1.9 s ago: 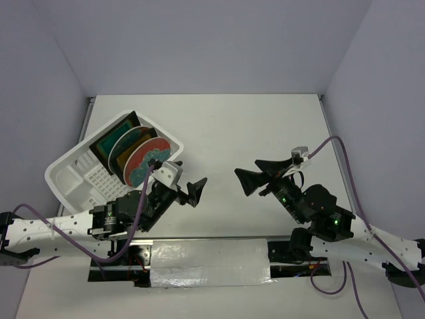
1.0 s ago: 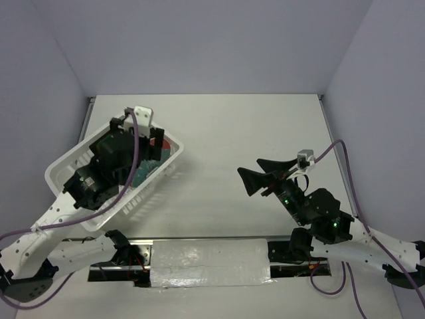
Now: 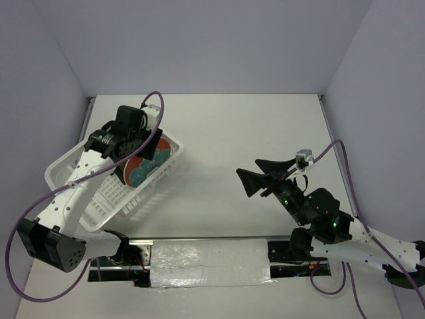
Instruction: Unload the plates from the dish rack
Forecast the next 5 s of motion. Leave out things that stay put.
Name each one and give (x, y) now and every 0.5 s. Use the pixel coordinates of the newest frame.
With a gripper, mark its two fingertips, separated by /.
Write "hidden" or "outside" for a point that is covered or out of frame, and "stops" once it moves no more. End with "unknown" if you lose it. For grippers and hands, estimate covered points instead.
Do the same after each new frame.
red and teal round plate: (147, 162) (146, 162) (146, 163) (142, 160) (146, 142) (180, 135) (253, 156) (270, 163) (282, 166) (287, 167) (286, 167)
robot's left gripper: (137, 145)/(153, 152) (137, 147)/(152, 154) (138, 152)/(143, 154) (133, 153)/(135, 154) (129, 130)/(132, 131) (169, 128)/(171, 129) (242, 144)/(243, 145) (253, 154)/(254, 155) (264, 159)/(265, 159) (269, 162)/(271, 162) (264, 164)/(270, 164)
robot's right gripper: (235, 168)/(253, 159) (235, 168)/(253, 159) (234, 169)/(252, 159) (233, 169)/(251, 160) (230, 169)/(249, 160) (243, 161)/(264, 159) (279, 155)/(294, 158) stops

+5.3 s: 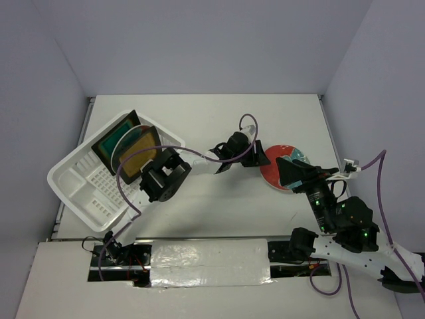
yellow square plate: (137, 155) (137, 155) (137, 155) (137, 155) (137, 155) (137, 155) (137, 156) (137, 153) (141, 140) (164, 122) (215, 151)
robot's left gripper: (259, 162)/(269, 161) (244, 154)/(257, 157) (184, 91)/(203, 98) (144, 120)/(163, 128) (130, 134)/(147, 142) (130, 138)/(142, 144) (131, 140)/(136, 143) (131, 138)/(134, 141) (129, 125)/(133, 127) (144, 113)/(148, 114) (208, 151)/(210, 152)

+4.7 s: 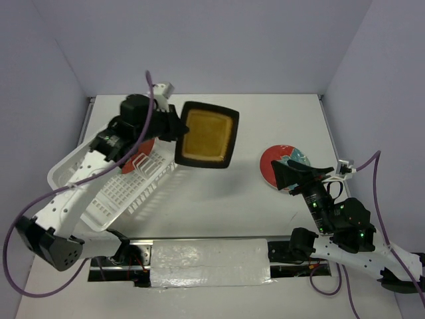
yellow square plate: (207, 135) (223, 165) (223, 173) (225, 178) (228, 181) (230, 185) stops
robot's left gripper: (186, 128)/(189, 128) (205, 159)/(208, 159) (205, 168)/(208, 168) (207, 177)/(210, 176) (205, 178)/(211, 177) (197, 180)/(209, 178) (200, 131)/(216, 135) (117, 130)/(136, 133) (116, 129)/(131, 135) (118, 131)/(130, 136) (121, 134)/(128, 137)

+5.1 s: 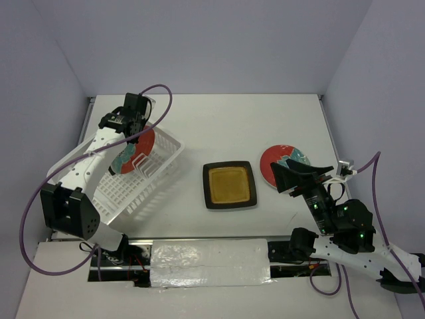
red and teal round plate: (133, 150) (132, 150) (126, 138) (139, 123) (194, 149) (205, 159) (206, 168) (200, 165) (221, 161) (271, 144) (284, 150)
robot's left gripper: (121, 134)/(127, 137) (121, 135)/(126, 137) (116, 124)/(119, 125) (121, 111)/(124, 112) (170, 133)/(172, 134) (180, 139)/(181, 140) (184, 144)/(186, 146) (182, 125)/(189, 134) (175, 108)/(195, 117) (204, 162)/(222, 178) (204, 169)/(222, 186)
robot's right gripper: (270, 161)/(285, 158) (270, 161)/(285, 158) (270, 161)/(285, 158) (266, 161)/(283, 158) (237, 172)/(255, 159) (226, 172)/(245, 157) (223, 168)/(230, 161) (217, 164)/(218, 163) (237, 156)/(239, 156) (293, 141)/(294, 142) (299, 158)/(300, 160)

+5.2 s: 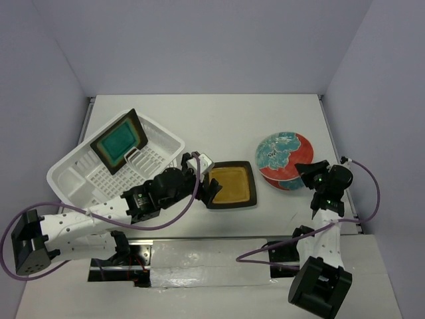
red and teal round plate: (284, 156) (286, 160) (288, 162) (288, 163) stops
robot's left gripper: (204, 168)/(222, 185) (201, 165)/(220, 182) (201, 165)/(220, 182) (201, 165)/(220, 182) (202, 165)/(220, 183) (202, 165)/(220, 183) (202, 165)/(220, 183) (202, 165)/(220, 183) (201, 165)/(219, 183) (177, 111)/(201, 120) (123, 89)/(143, 96)
robot's right gripper: (297, 163)/(298, 165) (299, 167)/(300, 169) (300, 169)/(301, 170) (299, 170)/(300, 172) (299, 167)/(303, 176) (305, 162)/(312, 177) (300, 168)/(309, 184) (296, 169)/(307, 184) (305, 153)/(318, 172) (252, 154)/(270, 159) (248, 177)/(263, 170)

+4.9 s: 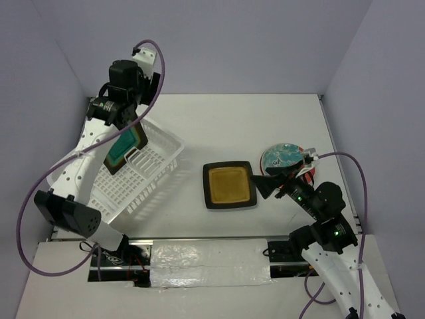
teal square plate: (120, 142) (120, 142) (120, 142) (120, 142) (120, 142) (119, 142) (117, 141) (115, 139) (112, 133) (112, 114) (143, 83)
robot's left gripper: (130, 85)/(151, 92) (112, 108)/(131, 118) (103, 120)/(119, 128) (111, 128)/(119, 132) (114, 130)/(115, 131) (113, 130)/(114, 131) (110, 130)/(112, 131) (107, 128)/(108, 129) (106, 126)/(108, 127) (84, 105)/(86, 105) (166, 91)/(168, 91)
robot's right gripper: (250, 174)/(265, 167) (253, 181)/(266, 171) (253, 184)/(266, 172) (254, 185)/(267, 173) (254, 184)/(268, 172) (254, 184)/(268, 172) (255, 184)/(268, 172) (255, 183)/(269, 172) (255, 183)/(269, 172) (255, 183)/(269, 172) (258, 177)/(272, 169)

